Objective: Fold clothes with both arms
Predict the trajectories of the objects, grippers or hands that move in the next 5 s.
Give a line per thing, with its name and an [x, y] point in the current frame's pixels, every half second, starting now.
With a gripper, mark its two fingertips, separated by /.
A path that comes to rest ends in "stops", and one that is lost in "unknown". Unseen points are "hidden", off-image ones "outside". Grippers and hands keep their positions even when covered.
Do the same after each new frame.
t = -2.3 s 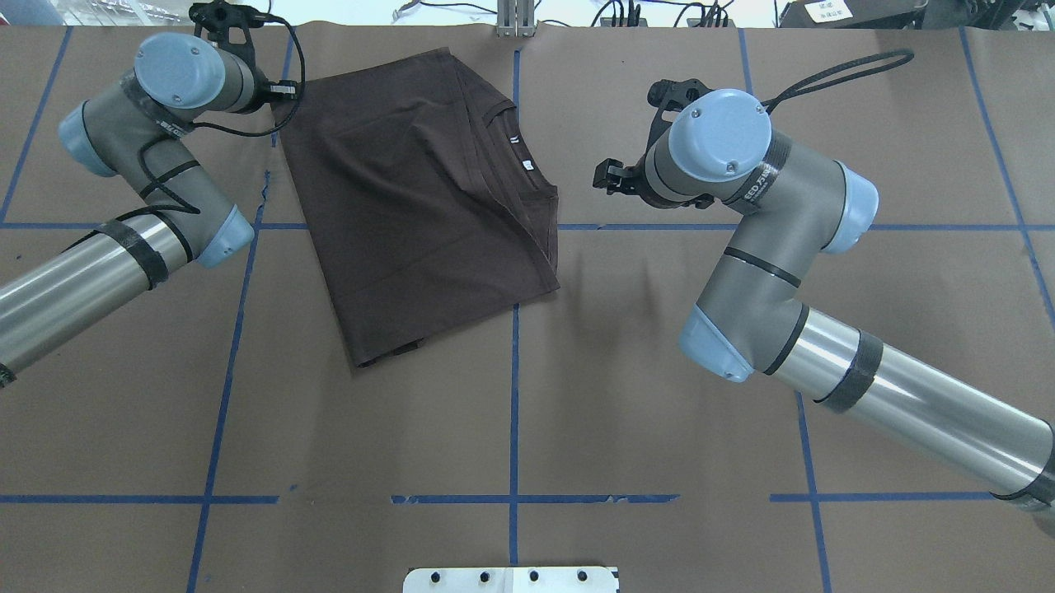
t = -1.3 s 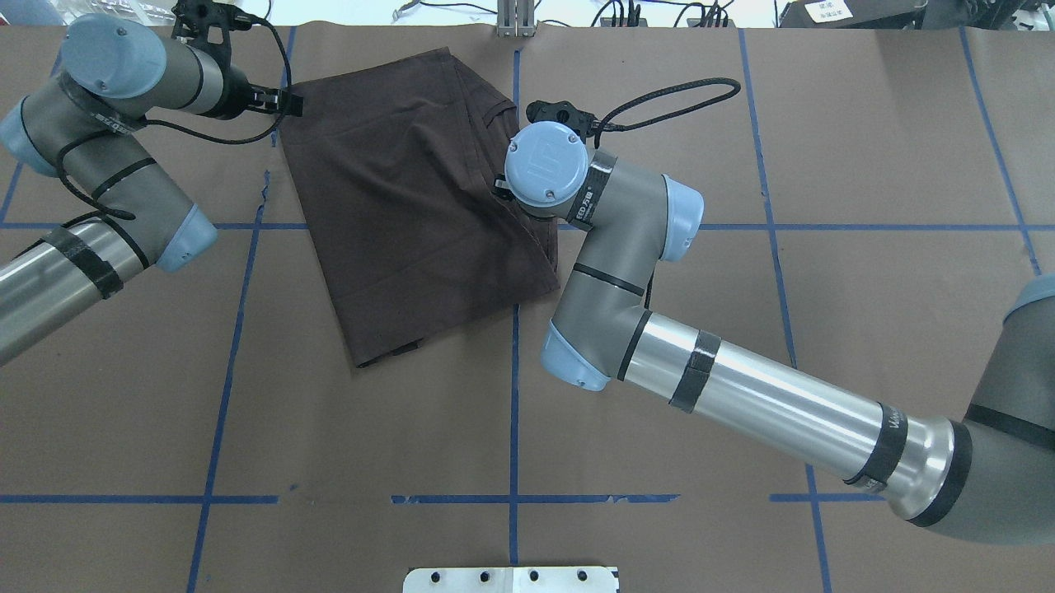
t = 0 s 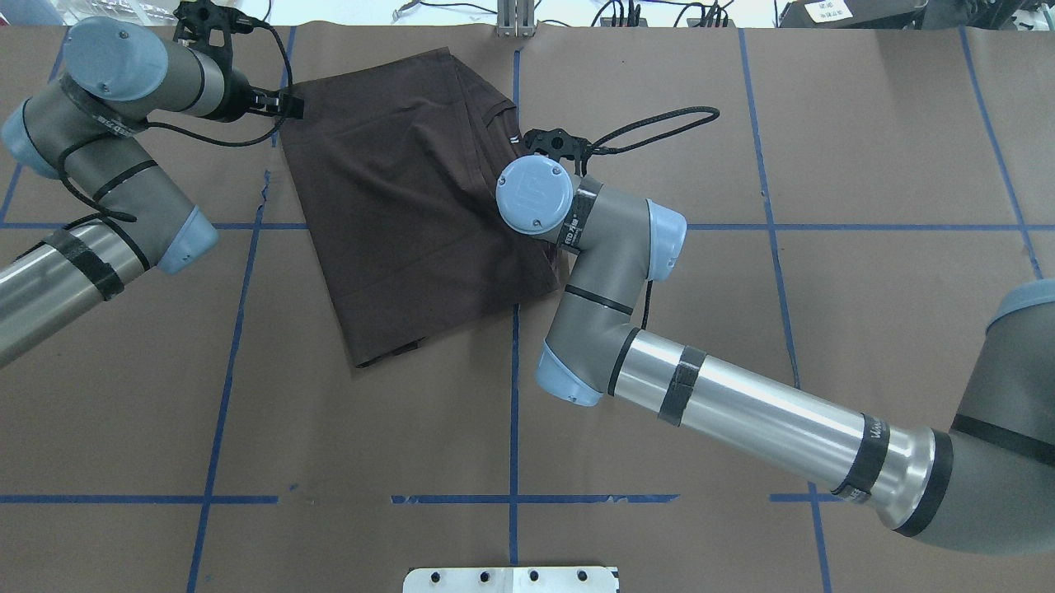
dark brown T-shirt: [420, 203] [420, 203] [421, 206] [453, 240] [484, 275] [511, 303] stops
robot's left gripper: [244, 103]/[298, 112] [246, 104]/[300, 113] [257, 110]/[311, 118] [271, 122]/[324, 130] [275, 126]/[328, 133] [277, 126]/[330, 133] [279, 127]/[332, 134] [283, 132]/[336, 139] stops
robot's right gripper: [542, 221]/[559, 224] [544, 218]/[545, 218] [540, 229]/[541, 229] [585, 326]/[586, 326] [630, 371]/[632, 372] [618, 375]/[645, 375] [582, 378]/[634, 379] [591, 379]/[609, 379] [599, 370]/[616, 370] [605, 370]/[617, 370] [602, 362]/[602, 362]

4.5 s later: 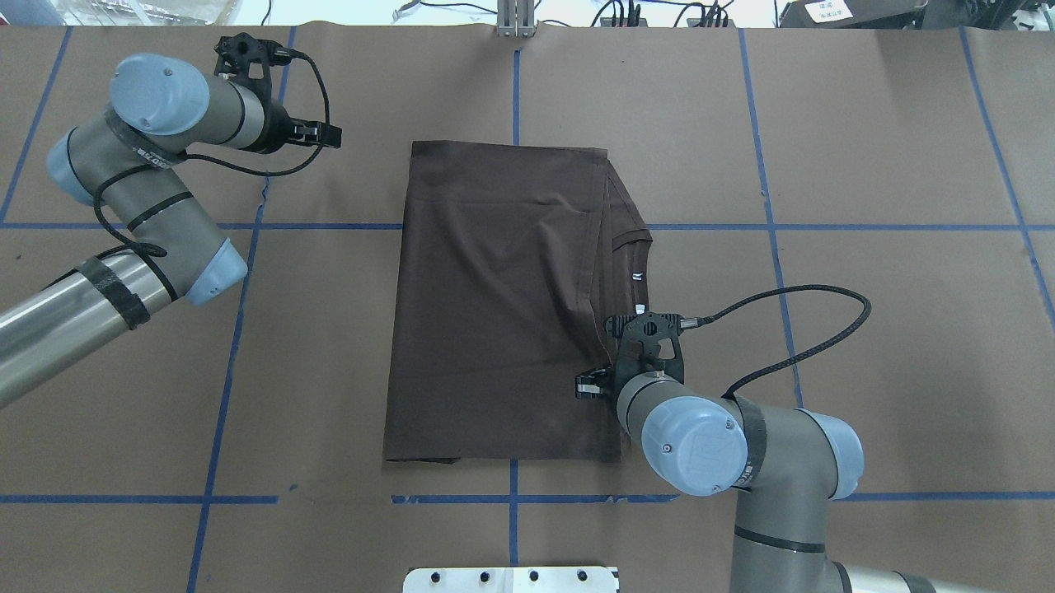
dark brown T-shirt: [511, 303] [511, 303] [519, 304] [529, 306] stops
robot's left gripper: [283, 135]/[336, 141] [284, 135]/[337, 141] [289, 138]/[341, 144] [296, 146]/[349, 150] [333, 203]/[385, 200] [375, 348]/[423, 332] [407, 429]/[427, 416] [410, 444]/[429, 432] [422, 471]/[442, 459] [430, 472]/[443, 464] [437, 468]/[438, 468]
robot's right gripper: [605, 370]/[614, 370] [602, 361]/[602, 361] [635, 363]/[635, 363] [619, 366]/[647, 366] [611, 371]/[670, 375] [634, 352]/[690, 364] [636, 347]/[693, 359] [636, 346]/[693, 359] [637, 347]/[694, 359] [638, 347]/[694, 359] [633, 344]/[687, 363]

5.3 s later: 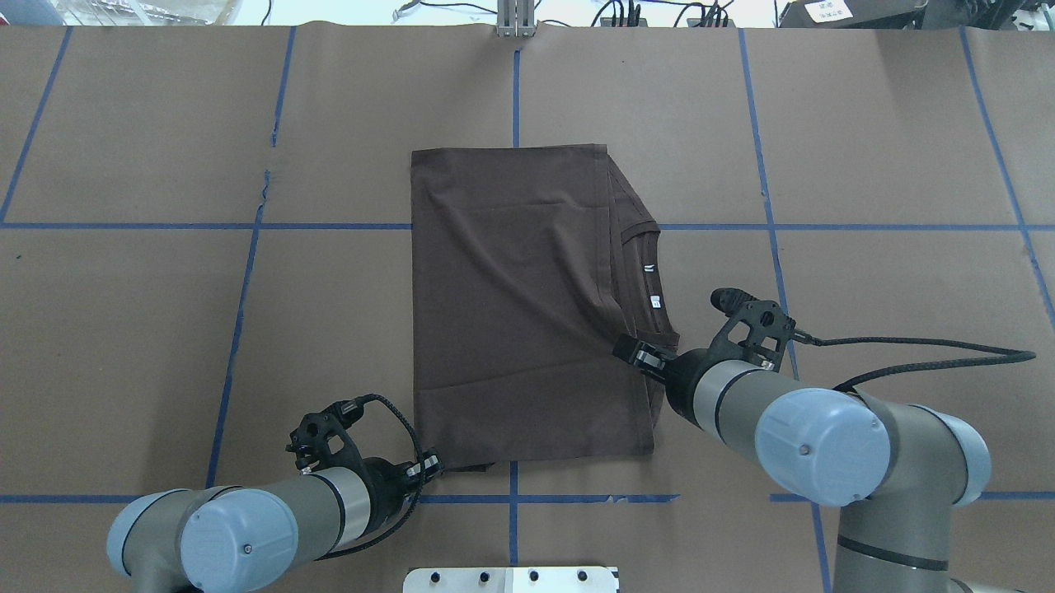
dark brown T-shirt: [532, 306] [532, 306] [532, 306] [532, 306] [532, 306] [532, 306] [532, 308] [522, 350] [519, 394] [518, 367] [516, 353]
robot's left gripper: [437, 468]/[438, 468] [439, 468]/[440, 468] [442, 468]/[442, 468] [442, 469]/[443, 468] [442, 469]/[443, 468] [443, 469]/[444, 468] [445, 465]/[446, 465] [431, 480]/[433, 479] [400, 497]/[401, 496] [412, 432]/[413, 431] [404, 355]/[405, 354]
robot's right gripper: [622, 351]/[673, 377] [611, 411]/[661, 435] [610, 428]/[658, 448] [609, 429]/[654, 448] [614, 431]/[645, 444] [619, 433]/[622, 434] [611, 426]/[613, 427] [621, 438]/[624, 440] [636, 476]/[639, 477] [612, 414]/[615, 416] [592, 327]/[595, 328]

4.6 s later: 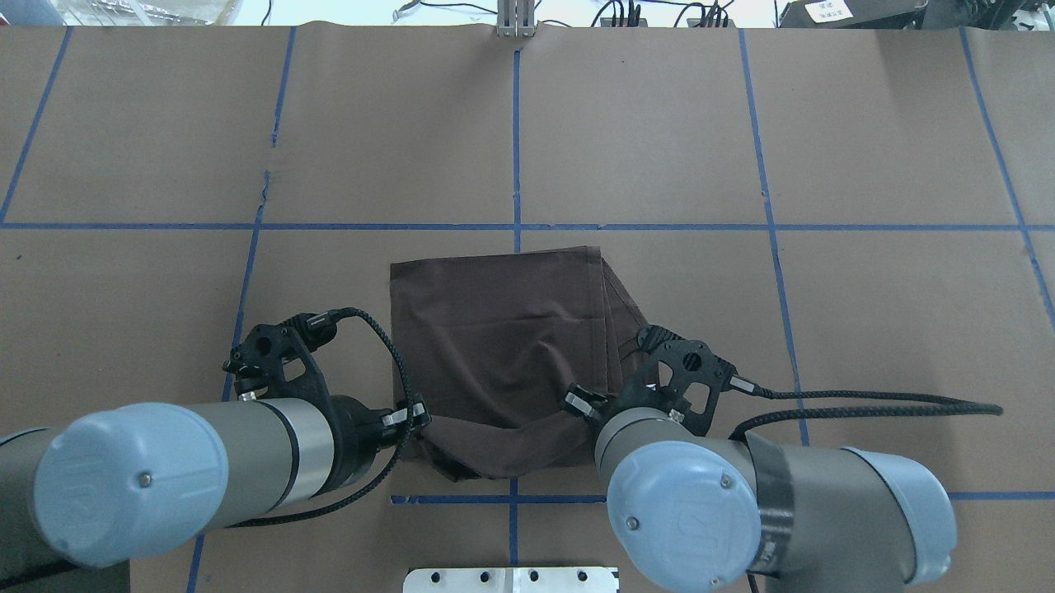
dark brown T-shirt: [518, 364] [515, 351] [513, 339] [510, 326] [508, 315] [518, 308] stops
robot's left gripper: [411, 423]/[412, 422] [404, 349]/[405, 348] [397, 300]/[398, 299] [401, 259]/[402, 259] [398, 240]/[399, 239] [395, 241]/[410, 236] [373, 242]/[426, 234] [371, 243]/[428, 235] [371, 243]/[428, 234] [371, 245]/[428, 236] [393, 274]/[450, 266]
robot's right gripper: [610, 404]/[613, 406] [590, 320]/[592, 321] [574, 291]/[577, 293] [572, 285]/[574, 287] [579, 274]/[581, 275] [593, 269]/[598, 271] [555, 249]/[608, 263] [538, 289]/[598, 295] [570, 273]/[628, 273] [616, 216]/[674, 215] [612, 188]/[672, 191]

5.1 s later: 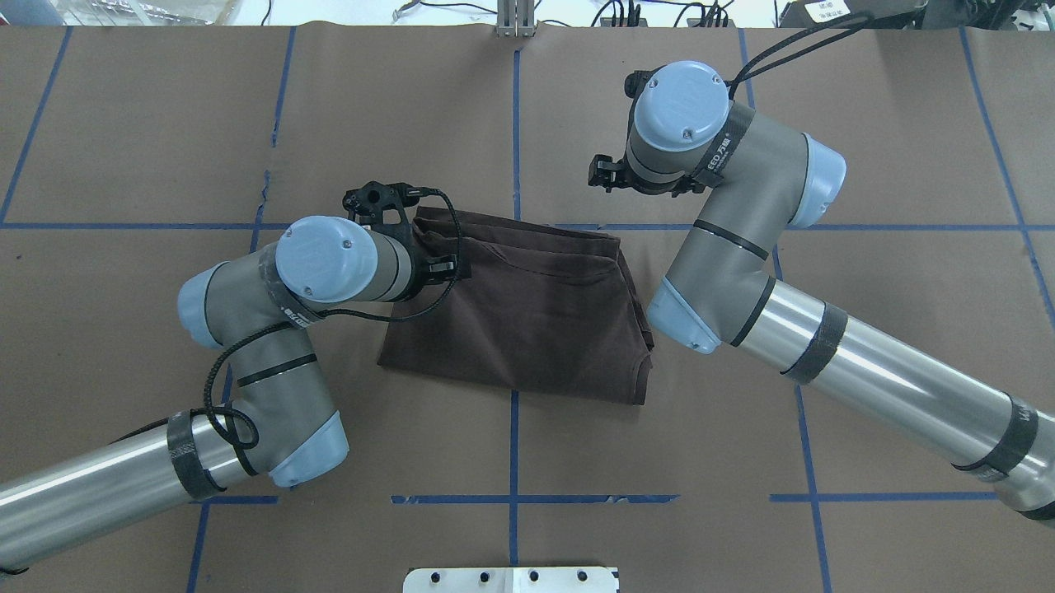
dark brown T-shirt: [518, 308] [518, 308] [518, 308] [518, 308] [518, 308] [501, 294] [480, 282] stops
robot's left gripper: [400, 279]/[457, 272] [407, 266]/[463, 260] [392, 219]/[447, 211] [393, 203]/[448, 195] [418, 226]/[452, 216] [424, 218]/[426, 217] [384, 211]/[386, 211] [330, 199]/[367, 198] [174, 192]/[235, 209] outside outside
robot's right gripper: [610, 187]/[670, 191] [611, 188]/[671, 192] [611, 190]/[671, 194] [611, 191]/[671, 195] [613, 192]/[672, 196] [613, 193]/[672, 196] [612, 193]/[672, 197] [626, 191]/[688, 194] [787, 190]/[851, 181] outside outside

